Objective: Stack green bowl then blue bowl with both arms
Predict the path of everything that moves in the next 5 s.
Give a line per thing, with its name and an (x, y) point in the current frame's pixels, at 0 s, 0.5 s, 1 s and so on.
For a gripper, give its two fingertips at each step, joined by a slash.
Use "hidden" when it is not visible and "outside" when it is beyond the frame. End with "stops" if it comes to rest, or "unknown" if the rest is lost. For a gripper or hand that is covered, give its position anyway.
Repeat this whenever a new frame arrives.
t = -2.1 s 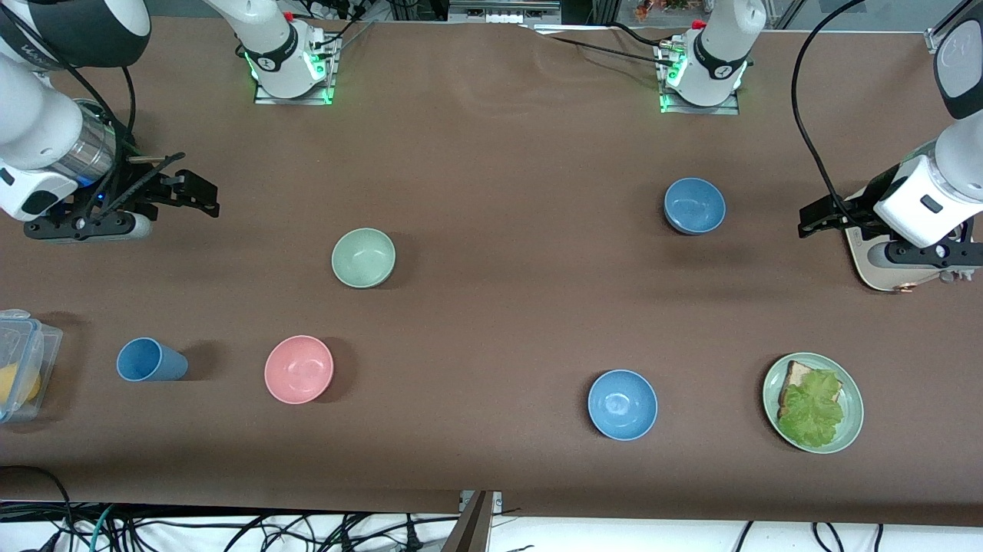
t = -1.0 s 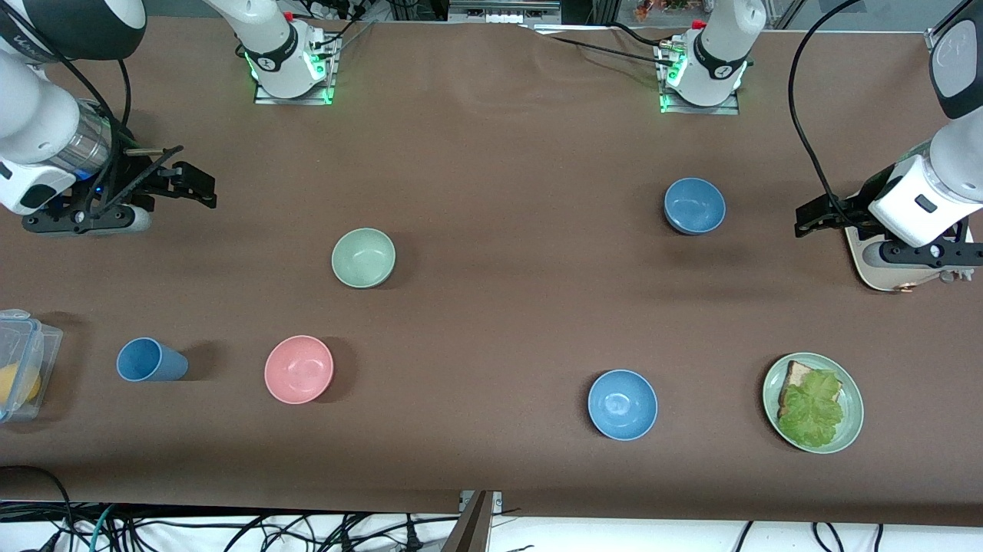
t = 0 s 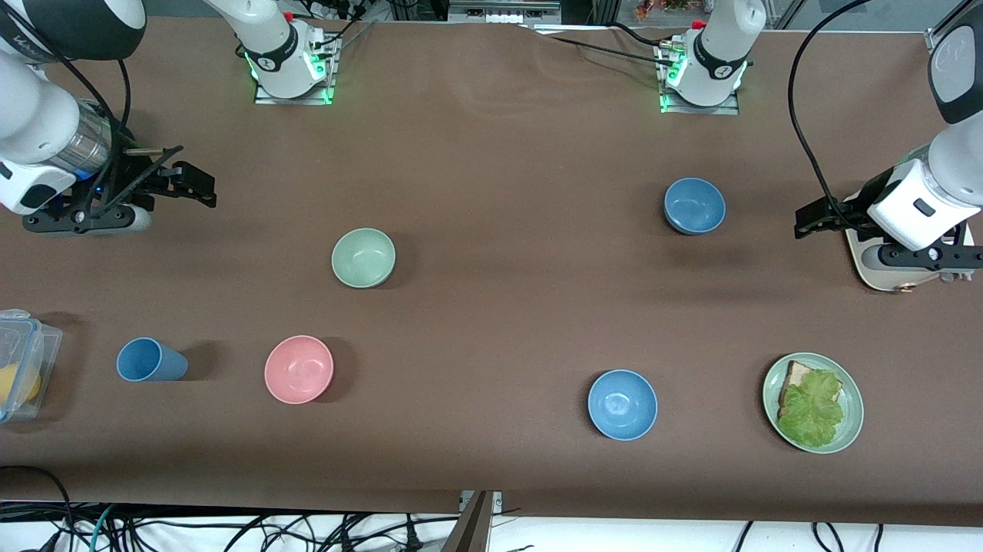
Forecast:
green bowl: (363, 258) (363, 258) (363, 258) (363, 258) (363, 258) (363, 258) (363, 258) (371, 257) (389, 254) (421, 251) (477, 248)
robot's right gripper: (156, 205)/(212, 202) (153, 205)/(209, 202) (155, 203)/(211, 200) (155, 203)/(211, 200) (188, 218)/(242, 213) (274, 236)/(318, 234) (318, 249)/(357, 247) (331, 255)/(358, 254) (346, 256)/(348, 256) (387, 255)/(389, 255) (453, 246)/(455, 246)

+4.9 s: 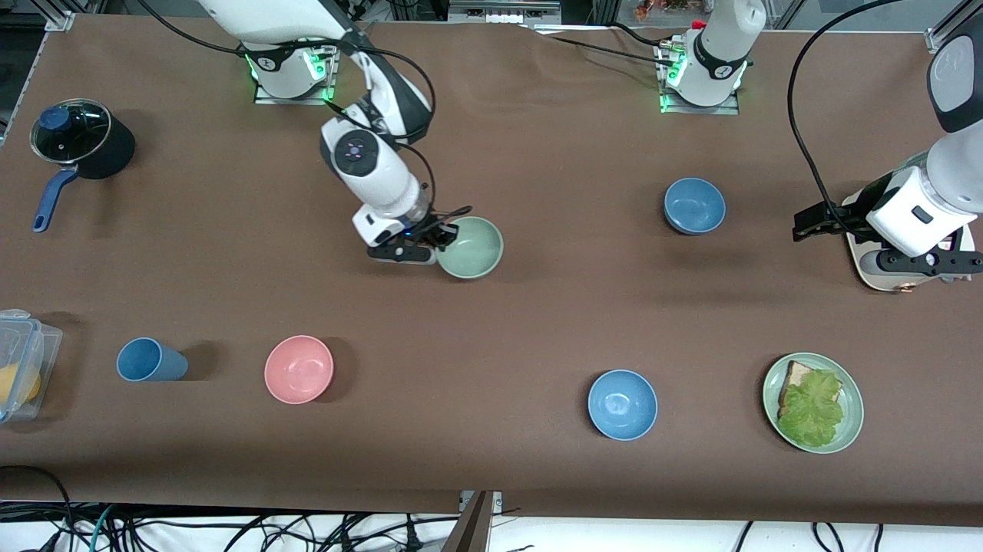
green bowl: (470, 247) (500, 253) stops
robot's left gripper: (796, 235)/(852, 237) (793, 235)/(850, 237) (794, 235)/(850, 237) (793, 235)/(850, 237) (774, 249)/(828, 252) (750, 277)/(797, 285) (737, 266)/(777, 277) (731, 260)/(771, 271) (723, 239)/(762, 250) (713, 217)/(748, 227) (710, 215)/(734, 220)
robot's right gripper: (438, 247)/(440, 247) (472, 249)/(474, 249) (457, 257)/(482, 262) (339, 276)/(383, 287) (209, 242)/(258, 248) (167, 220)/(218, 224) (150, 217)/(204, 219) (126, 204)/(182, 206) (117, 199)/(174, 202) (115, 203)/(173, 206) (120, 207)/(181, 205)

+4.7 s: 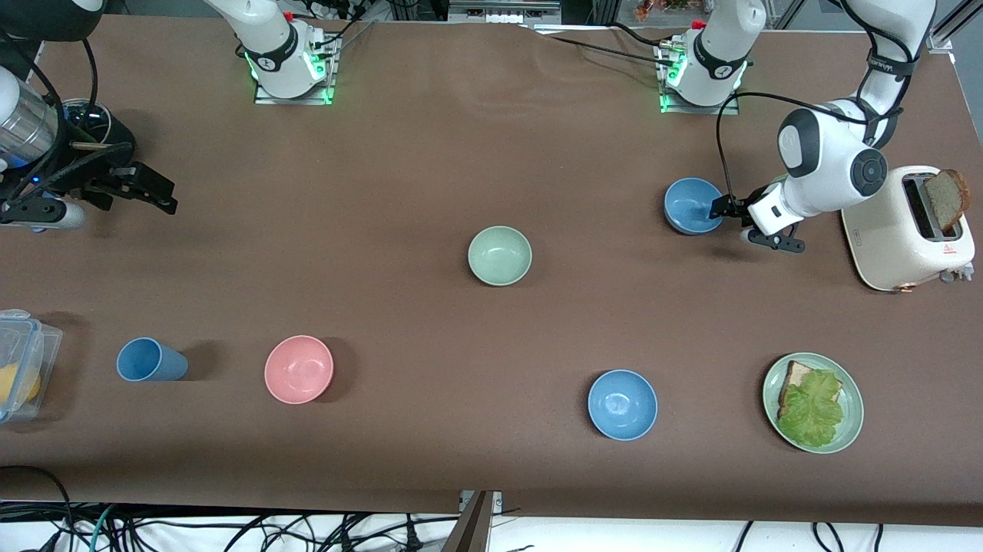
blue bowl: (694, 205) (696, 209) (692, 216) (655, 230) (574, 246) (517, 249) (503, 248) stops
robot's left gripper: (711, 215)/(742, 223) (712, 215)/(730, 219) (720, 217)/(721, 218) (688, 241)/(690, 241) (598, 245)/(600, 245) (542, 246)/(545, 245) (532, 243)/(534, 243) (527, 242)/(530, 242) (519, 247)/(535, 245) (547, 265)/(592, 256) (683, 263)/(735, 263)

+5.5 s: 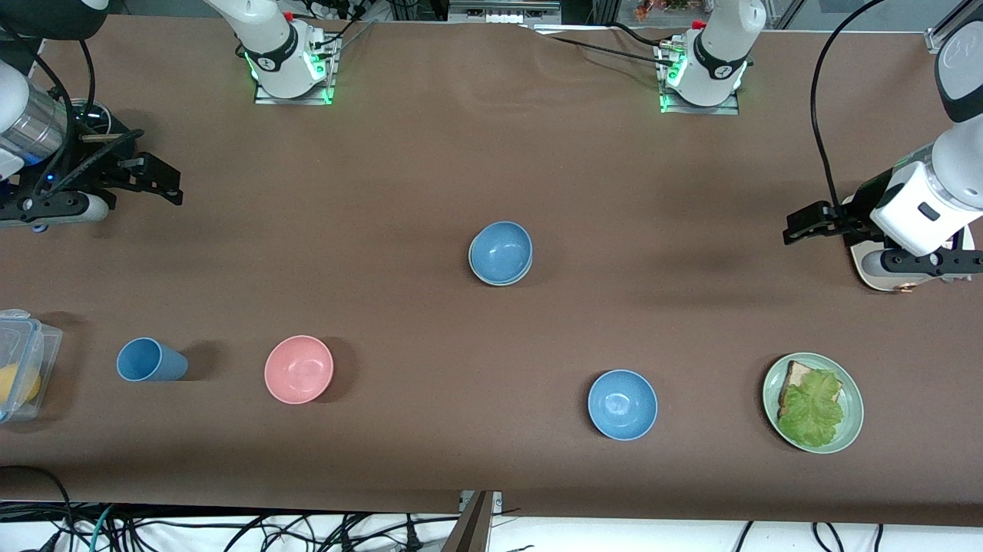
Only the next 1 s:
robot's left gripper: (785, 239)/(840, 240) (800, 221)/(854, 223) (800, 219)/(854, 222)

